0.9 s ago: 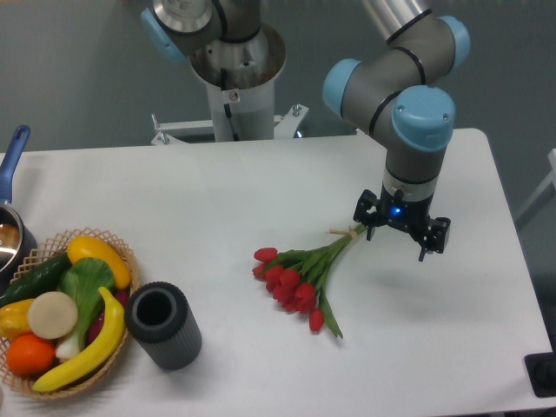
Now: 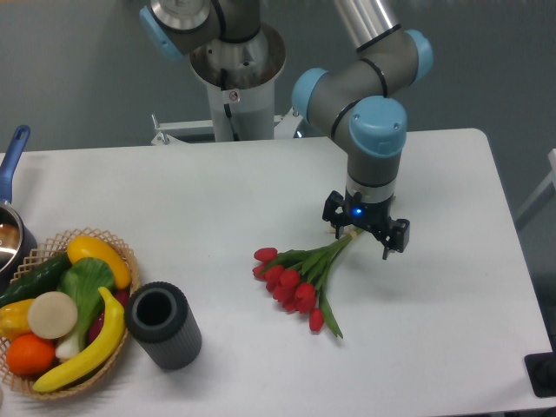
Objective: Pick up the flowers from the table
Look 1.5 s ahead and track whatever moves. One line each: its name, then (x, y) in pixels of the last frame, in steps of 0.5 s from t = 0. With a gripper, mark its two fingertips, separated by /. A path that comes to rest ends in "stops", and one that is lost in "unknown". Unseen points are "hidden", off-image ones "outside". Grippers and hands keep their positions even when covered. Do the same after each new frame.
black two-finger gripper: (337, 238)/(385, 259) (318, 242)/(361, 266) (311, 240)/(352, 264) (325, 247)/(342, 259)

